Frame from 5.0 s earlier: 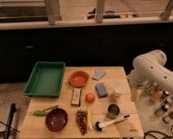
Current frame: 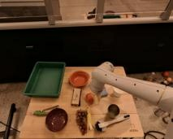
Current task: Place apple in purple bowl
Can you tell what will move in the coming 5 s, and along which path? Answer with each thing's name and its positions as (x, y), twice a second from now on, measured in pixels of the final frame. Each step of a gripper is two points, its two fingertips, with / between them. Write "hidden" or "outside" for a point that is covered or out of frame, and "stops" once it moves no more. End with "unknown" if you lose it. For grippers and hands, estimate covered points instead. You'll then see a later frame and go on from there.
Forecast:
red apple: (90, 98) (90, 97) (91, 97) (91, 97) (91, 96) (91, 96) (91, 95) (91, 95) stops
robot's right gripper: (95, 105)/(87, 89) (94, 105)/(86, 90) (94, 105)/(85, 91) (94, 105)/(85, 91) (94, 105)/(85, 91) (94, 105)/(84, 91) (94, 106)/(84, 92) (94, 105)/(85, 92) (92, 103)/(86, 95) (90, 98)/(90, 97) (91, 96)/(90, 95)

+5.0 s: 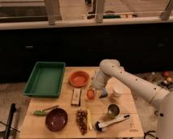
red apple: (91, 94) (88, 96) (85, 98) (82, 99) (79, 101) (76, 103) (72, 105) (69, 107) (66, 109) (63, 111) (60, 112)
robot's right gripper: (91, 96)/(90, 95) (90, 95)/(89, 94) (85, 97)/(84, 96) (82, 99)/(81, 98) (76, 102)/(75, 101) (72, 105)/(70, 104) (67, 108)/(66, 108) (64, 111)/(63, 110) (62, 112)/(61, 111) (60, 114)/(59, 113) (61, 116)/(56, 113)

